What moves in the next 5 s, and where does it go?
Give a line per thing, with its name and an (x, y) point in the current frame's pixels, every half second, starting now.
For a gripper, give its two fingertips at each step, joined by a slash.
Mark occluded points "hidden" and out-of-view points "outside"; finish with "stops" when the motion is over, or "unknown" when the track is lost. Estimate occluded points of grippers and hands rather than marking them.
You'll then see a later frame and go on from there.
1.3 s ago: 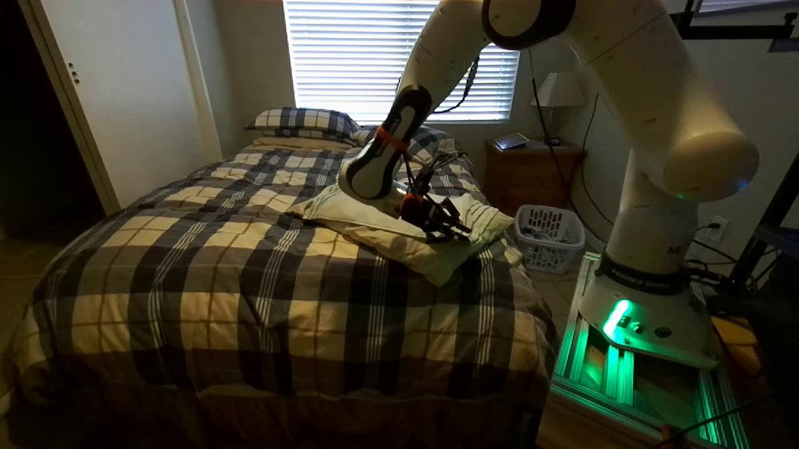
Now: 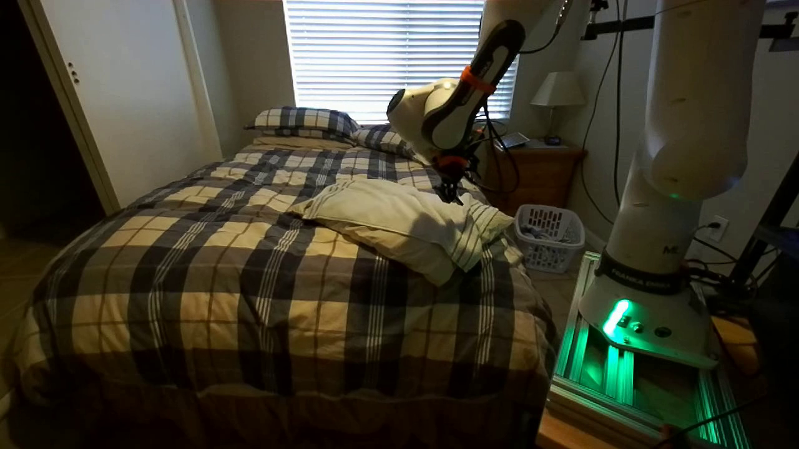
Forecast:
gripper: (477, 179)/(461, 202) (478, 179)/(461, 203) (486, 176)/(470, 197) (503, 174)/(487, 190) (505, 178)/(489, 193) (506, 183)/(491, 196) (499, 191)/(484, 200) (504, 195)/(488, 204) (500, 202)/(484, 208) (497, 209)/(486, 212) (493, 210)/(490, 211)

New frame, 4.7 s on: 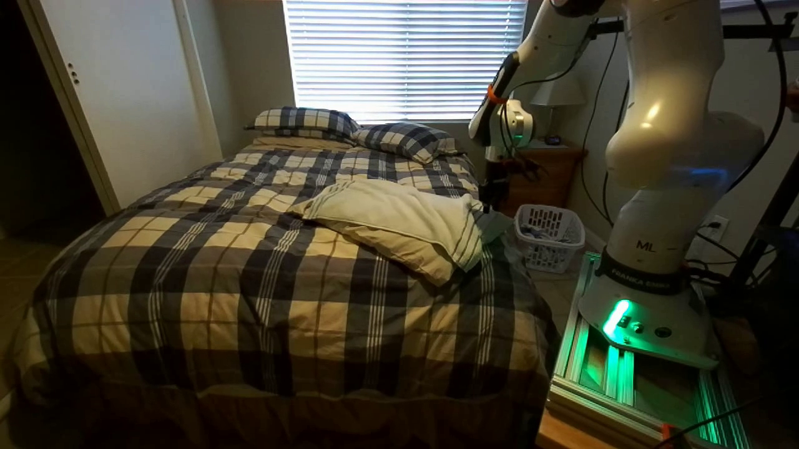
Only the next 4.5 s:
gripper: (496, 210)/(487, 213) (492, 210)/(491, 211) (496, 209)/(495, 210) (507, 208)/(507, 208) (509, 208)/(506, 209) (507, 187)/(496, 191) (496, 160)/(482, 169) (488, 149)/(472, 160) (484, 140)/(468, 152) (479, 126)/(464, 139)

